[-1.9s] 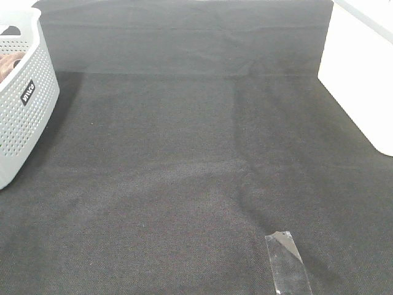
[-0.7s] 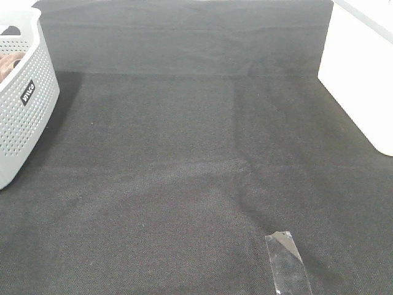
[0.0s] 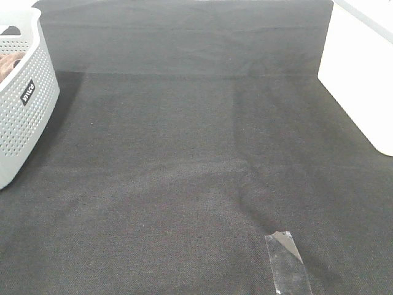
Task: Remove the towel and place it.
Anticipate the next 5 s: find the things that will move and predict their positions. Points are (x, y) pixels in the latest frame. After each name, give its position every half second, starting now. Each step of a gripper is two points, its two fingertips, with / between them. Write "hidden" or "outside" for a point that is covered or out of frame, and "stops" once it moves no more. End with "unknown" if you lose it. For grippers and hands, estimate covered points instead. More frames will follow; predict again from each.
brown towel: (9, 64) (9, 64) (9, 64) (9, 64) (9, 64) (9, 64) (9, 64) (8, 64) (7, 65) (23, 45) (65, 45)

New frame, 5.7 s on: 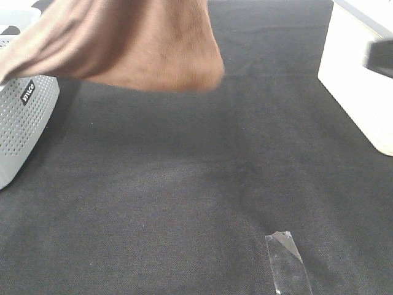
brown towel: (128, 45) (141, 51) (143, 52) (141, 52) (143, 57) (159, 55) (213, 82) (231, 53) (215, 46) (171, 51) (168, 45)
right gripper: (366, 59)/(372, 50) (290, 62)/(298, 53) (234, 71)/(251, 61) (187, 81)/(211, 69) (197, 73)/(200, 69) (187, 65)/(189, 61) outside outside outside outside outside

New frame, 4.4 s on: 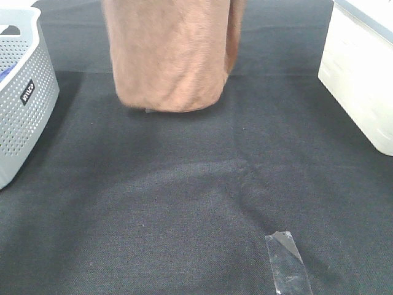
brown towel: (172, 52) (169, 47) (202, 45) (193, 44) (196, 46) (196, 48) (199, 48) (198, 65) (196, 89) (195, 126) (197, 179)
left gripper: outside outside outside outside outside outside outside outside outside (9, 137)/(9, 141) (9, 210)/(9, 214)
right gripper: outside outside outside outside outside outside outside outside outside (361, 113)/(364, 108) (359, 181)/(361, 176)

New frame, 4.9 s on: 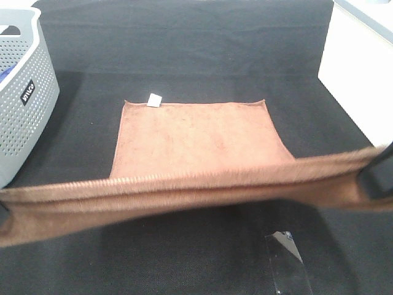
brown towel: (196, 173) (198, 195) (201, 209) (204, 210) stops
left gripper: (9, 210)/(9, 214) outside outside outside outside outside outside outside outside (58, 95)/(117, 98) (77, 103)/(128, 106)
right gripper: (359, 181)/(361, 176) outside outside outside outside outside outside outside outside (289, 81)/(330, 88) (275, 91)/(312, 97)

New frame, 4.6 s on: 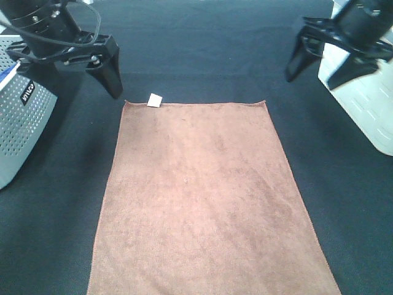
brown towel: (205, 210) (205, 210) (205, 210) (205, 210) (205, 210) (205, 210) (205, 208) (205, 199) (206, 187) (205, 191) (205, 194)
left gripper: (58, 95)/(117, 98) (82, 105)/(131, 108) (107, 116)/(146, 117) (111, 116)/(149, 116) (124, 116)/(156, 118) (136, 119)/(150, 120) (136, 112)/(139, 113) (134, 90)/(138, 90) (137, 64)/(140, 64) (140, 72)/(144, 72) (143, 79)/(147, 79)
right gripper: (289, 81)/(330, 88) (271, 94)/(307, 99) (254, 106)/(284, 110) (252, 110)/(282, 112) (244, 113)/(270, 113) (245, 115)/(257, 114) (252, 106)/(255, 105) (254, 83)/(258, 82) (256, 59)/(259, 58) (256, 67)/(259, 66) (255, 74)/(259, 73)

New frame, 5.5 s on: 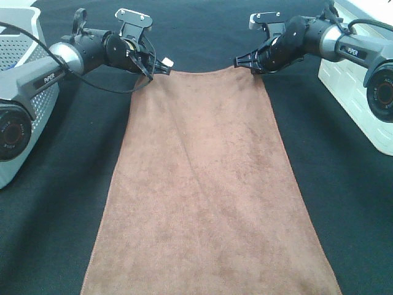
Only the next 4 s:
left gripper: (144, 79)/(148, 79) (143, 75)/(155, 78) (141, 63)/(154, 66) outside outside outside outside outside outside
right gripper: (254, 74)/(257, 74) (248, 74)/(259, 74) (252, 49)/(263, 47) outside outside outside outside outside outside

